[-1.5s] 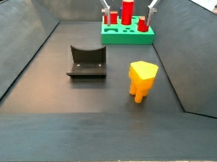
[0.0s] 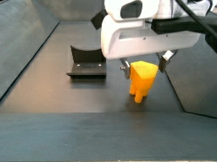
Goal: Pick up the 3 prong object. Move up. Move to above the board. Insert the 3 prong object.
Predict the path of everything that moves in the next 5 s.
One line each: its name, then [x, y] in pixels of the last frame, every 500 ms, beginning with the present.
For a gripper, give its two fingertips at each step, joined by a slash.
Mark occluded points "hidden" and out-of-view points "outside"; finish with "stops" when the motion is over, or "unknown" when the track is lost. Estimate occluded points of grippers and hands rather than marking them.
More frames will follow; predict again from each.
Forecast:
orange three-prong object: [142, 80] [144, 80] [142, 81] [141, 82] [143, 71] [147, 53] [152, 30] [152, 10] [140, 1] [132, 0] hidden
gripper: [129, 76]/[158, 71] [136, 81]/[153, 76] [136, 81]/[149, 78] [135, 82]/[148, 79] [136, 71]/[150, 68] [140, 55]/[154, 52] [144, 29]/[160, 26] [149, 4]/[166, 1] outside outside outside

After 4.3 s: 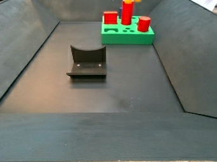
orange three-prong object: [132, 0] hidden hidden hidden [129, 3] [128, 8] [128, 14] [128, 17] [129, 21] [129, 25] [129, 28]
gripper: outside outside outside outside outside [125, 6]/[134, 6] [124, 12]/[133, 12] [125, 15]/[133, 16] [125, 23]/[133, 24] [126, 24]/[133, 25] [127, 26]/[134, 28]

